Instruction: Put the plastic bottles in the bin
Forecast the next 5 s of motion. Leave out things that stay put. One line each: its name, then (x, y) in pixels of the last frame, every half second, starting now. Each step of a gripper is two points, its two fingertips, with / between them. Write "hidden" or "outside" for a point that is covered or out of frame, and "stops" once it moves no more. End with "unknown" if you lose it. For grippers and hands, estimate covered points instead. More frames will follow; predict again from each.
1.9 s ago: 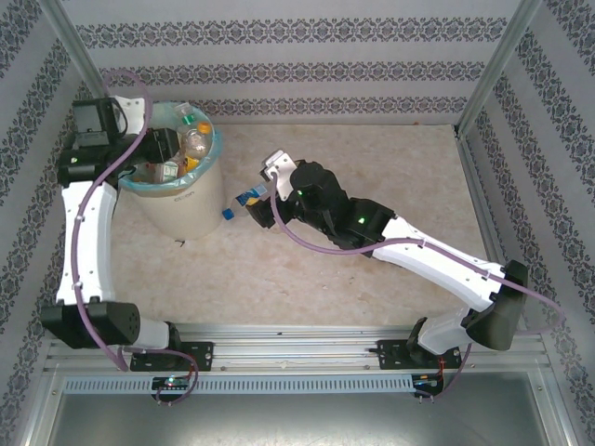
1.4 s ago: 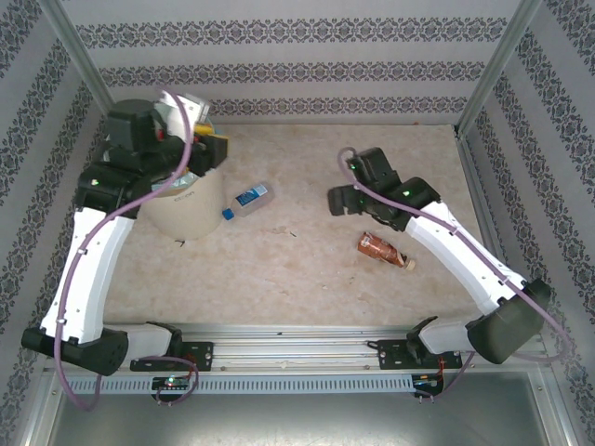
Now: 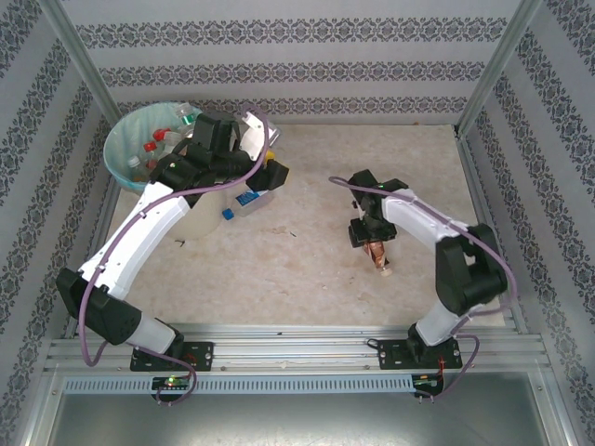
brown-labelled plastic bottle: (376, 252) (354, 191) (334, 166) (315, 166) (273, 138) (182, 114) (137, 125) (137, 150) (136, 159) stops
robot's left gripper: (274, 158)/(288, 170) (291, 164)/(301, 181) (309, 170)/(309, 188) (311, 174)/(310, 188) (299, 160)/(301, 170) (160, 115)/(173, 116) (125, 141)/(148, 139) (117, 143)/(147, 141) (123, 143)/(148, 141) (167, 142)/(189, 148) (198, 160)/(215, 170)
robot's right gripper: (360, 243)/(378, 239) (340, 174)/(354, 172) (318, 167)/(326, 160) (297, 167)/(304, 160) (310, 162)/(330, 150) (333, 155)/(360, 147) (335, 156)/(362, 149) (337, 155)/(364, 149) (312, 157)/(338, 153) (264, 196)/(279, 171) (254, 201)/(258, 176)

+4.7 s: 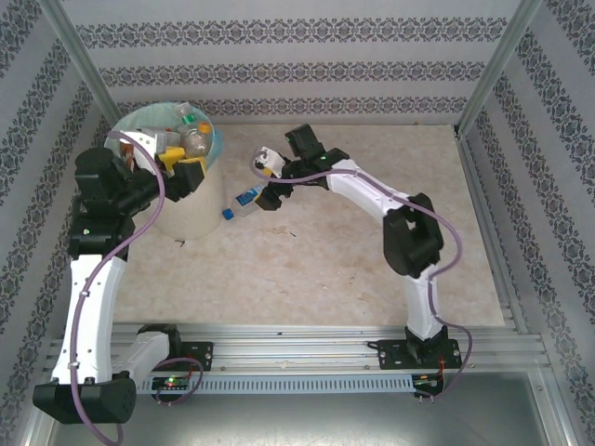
clear Fiji bottle with blue cap: (249, 201) (249, 201) (250, 211) (258, 212) (281, 200) (288, 173) (287, 166) (279, 156) (187, 121) (146, 142) (137, 155)
robot's left gripper: (185, 151)/(204, 160) (201, 161)/(218, 172) (203, 162)/(220, 174) (195, 157)/(216, 168) (206, 130)/(223, 138) (250, 132)/(262, 141) (265, 138)/(271, 143) (265, 137)/(265, 137) (165, 89)/(175, 91) (118, 112)/(129, 112) (127, 122)/(137, 123)
robot's right gripper: (256, 199)/(266, 174) (255, 205)/(259, 180) (266, 222)/(267, 203) (275, 225)/(276, 212) (302, 225)/(307, 212) (292, 199)/(298, 185) (287, 192)/(293, 178) (281, 198)/(291, 176) (273, 187)/(290, 157) (259, 199)/(274, 167) (247, 215)/(257, 179)

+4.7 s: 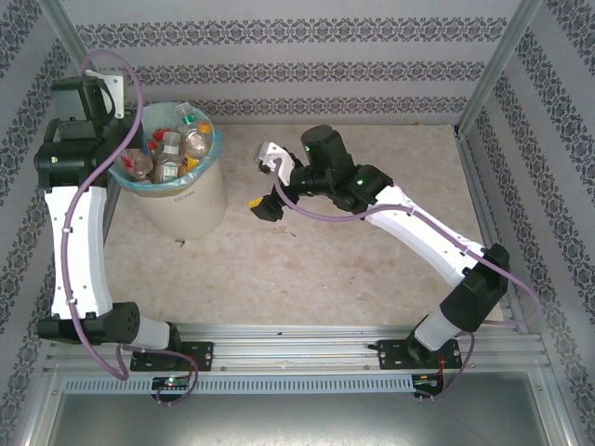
brown-labelled plastic bottle: (138, 161) (138, 161) (138, 161) (135, 159) hidden hidden (134, 155) (134, 155) (136, 152) (139, 150) (139, 144)
clear Fiji bottle with blue cap: (137, 156) (138, 154) (138, 148) (142, 157) (145, 154) (145, 152) (145, 152) (145, 152) (152, 149) (156, 145) (156, 139)
cream bin with blue liner: (169, 173) (169, 173) (169, 173) (169, 173) (169, 173) (169, 173) (169, 173) (169, 173) (173, 167) (176, 164) (175, 157)
robot's left gripper: (120, 118)/(130, 118) (124, 121)/(134, 121) (131, 127)/(155, 124) (138, 137)/(154, 134) (152, 163)/(158, 161) (160, 132)/(167, 132) (231, 218)/(236, 220) (163, 223)/(180, 221) (155, 225)/(185, 221) (170, 221)/(202, 221) (170, 214)/(201, 212)
robot's right gripper: (249, 203)/(262, 169) (246, 219)/(255, 183) (245, 223)/(254, 186) (245, 224)/(253, 188) (243, 228)/(251, 194) (248, 206)/(265, 173) (380, 178)/(415, 175) (393, 209)/(426, 211) (384, 208)/(415, 206) (385, 206)/(416, 207) (388, 205)/(420, 207)

